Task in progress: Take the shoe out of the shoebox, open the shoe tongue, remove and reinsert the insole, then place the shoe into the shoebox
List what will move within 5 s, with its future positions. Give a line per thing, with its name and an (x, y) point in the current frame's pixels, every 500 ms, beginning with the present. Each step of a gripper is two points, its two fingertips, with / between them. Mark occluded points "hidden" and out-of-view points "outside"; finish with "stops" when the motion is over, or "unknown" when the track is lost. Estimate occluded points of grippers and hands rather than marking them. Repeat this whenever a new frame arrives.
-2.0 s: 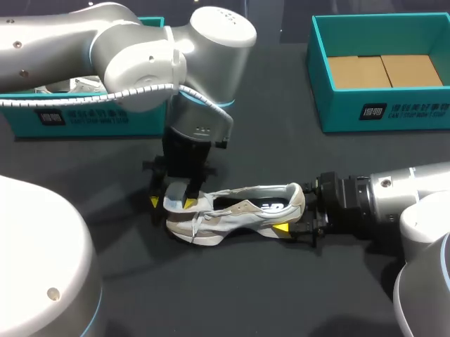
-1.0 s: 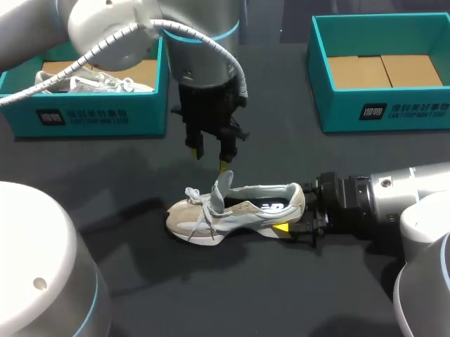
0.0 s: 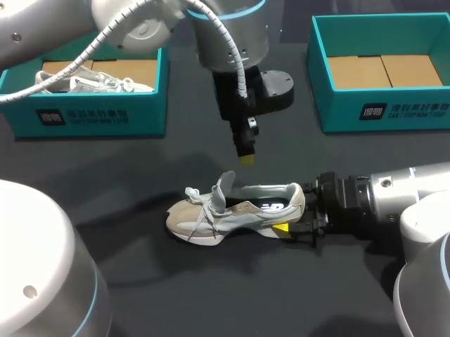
robot's left gripper: (247, 162)/(248, 163) (257, 165)/(257, 165) (269, 183)/(269, 183) (264, 193)/(264, 193) (274, 203)/(274, 203) (268, 207)/(268, 207) (259, 214)/(259, 215) (249, 219)/(249, 219) (249, 219)/(249, 227) (249, 216)/(248, 230) (246, 215)/(245, 228)

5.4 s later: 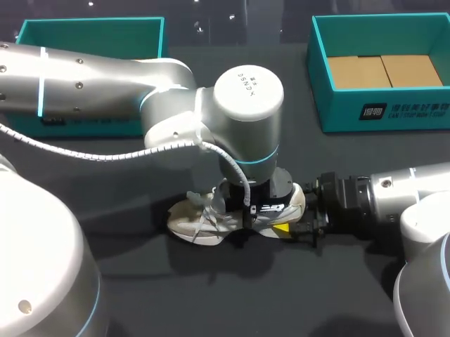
blue and black insole: (238, 212) (238, 210) (236, 207) (233, 204) (233, 201) (239, 199) (246, 197) (251, 197) (255, 196) stops
robot's left gripper: (247, 218)/(247, 219) (243, 213)/(243, 214) (237, 208)/(237, 208) (233, 205)/(233, 205) (232, 202)/(231, 203) (239, 200)/(239, 201) (246, 195)/(246, 196) (256, 194)/(256, 195) (262, 188)/(265, 198) (266, 185)/(272, 202) (269, 188)/(276, 206)

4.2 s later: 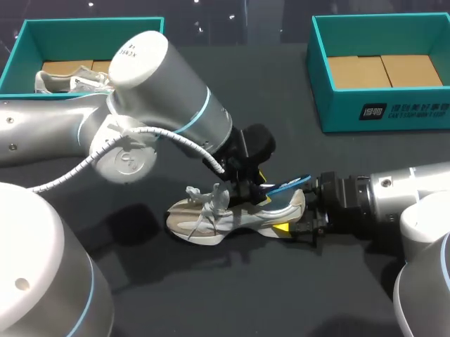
blue and black insole: (257, 196) (257, 196) (257, 196) (257, 197) (259, 193) (268, 185) (278, 175) (285, 168) (292, 156) (290, 149) (277, 151)
robot's left gripper: (262, 186)/(267, 202) (268, 188)/(274, 205) (271, 187)/(277, 204) (271, 190)/(276, 204) (276, 193)/(276, 195) (290, 186)/(291, 188) (297, 175)/(298, 177) (295, 174)/(296, 176) (312, 149)/(313, 151) (304, 137)/(305, 138) (294, 129)/(295, 130)

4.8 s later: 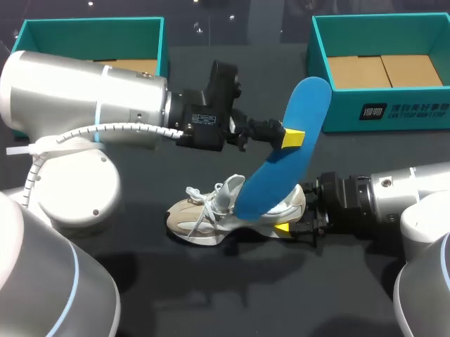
blue and black insole: (285, 150) (264, 152) (244, 154) (230, 156) (228, 158) (225, 160) stops
robot's left gripper: (302, 137)/(302, 138) (280, 126)/(280, 127) (253, 129)/(253, 130) (239, 141)/(239, 142) (236, 143)/(236, 144) stops
robot's right gripper: (274, 229)/(274, 201) (274, 229)/(274, 201) (274, 229)/(274, 201) (274, 229)/(274, 201) (274, 228)/(275, 200) (281, 229)/(281, 197) (291, 231)/(292, 199) (298, 224)/(300, 193) (296, 216)/(299, 186) (294, 214)/(296, 182) (291, 213)/(293, 181)

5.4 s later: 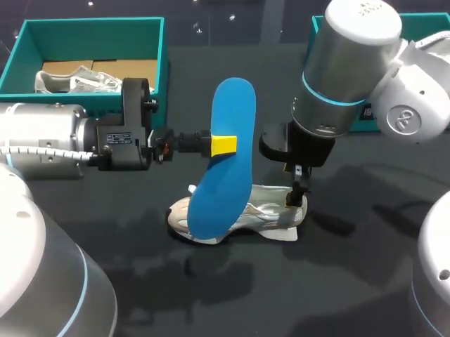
beige and white sneaker: (238, 213) (238, 213) (238, 213) (238, 213) (238, 213) (238, 213) (237, 212) (236, 210) (234, 207) (235, 209) (236, 204)
robot's right gripper: (288, 208)/(288, 175) (278, 193)/(276, 162) (268, 197)/(266, 166) (263, 199)/(261, 173) (257, 200)/(255, 180) (254, 202)/(253, 188) (252, 202)/(252, 200) (252, 202)/(252, 200) (253, 197)/(254, 196) (253, 200)/(254, 199) (251, 196)/(252, 195)

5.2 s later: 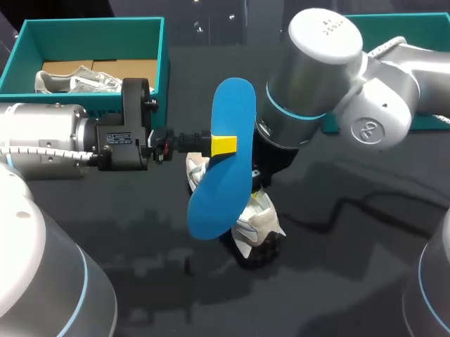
beige and white sneaker: (236, 201) (245, 201) (246, 203) (247, 205) (247, 207) stops
blue and black insole: (224, 160) (224, 160) (224, 160) (224, 160) (224, 160) (224, 160) (224, 160) (224, 160) (224, 160) (224, 160) (223, 136)
robot's left gripper: (235, 143)/(236, 144) (235, 143)/(236, 144) (235, 143)/(236, 144) (235, 143)/(236, 144) (235, 143)/(236, 144) (235, 143)/(236, 144) (235, 143)/(236, 144) (235, 143)/(236, 144) (236, 143)/(236, 144) (236, 143)/(236, 144) (229, 131)/(229, 133)
robot's right gripper: (250, 196)/(252, 195) (258, 204)/(260, 203) (262, 207)/(264, 207) (263, 211)/(265, 211) (259, 216)/(261, 216) (248, 215)/(262, 216) (246, 199)/(280, 204) (248, 183)/(281, 192) (265, 168)/(292, 179) (273, 161)/(293, 178) (277, 153)/(293, 173)

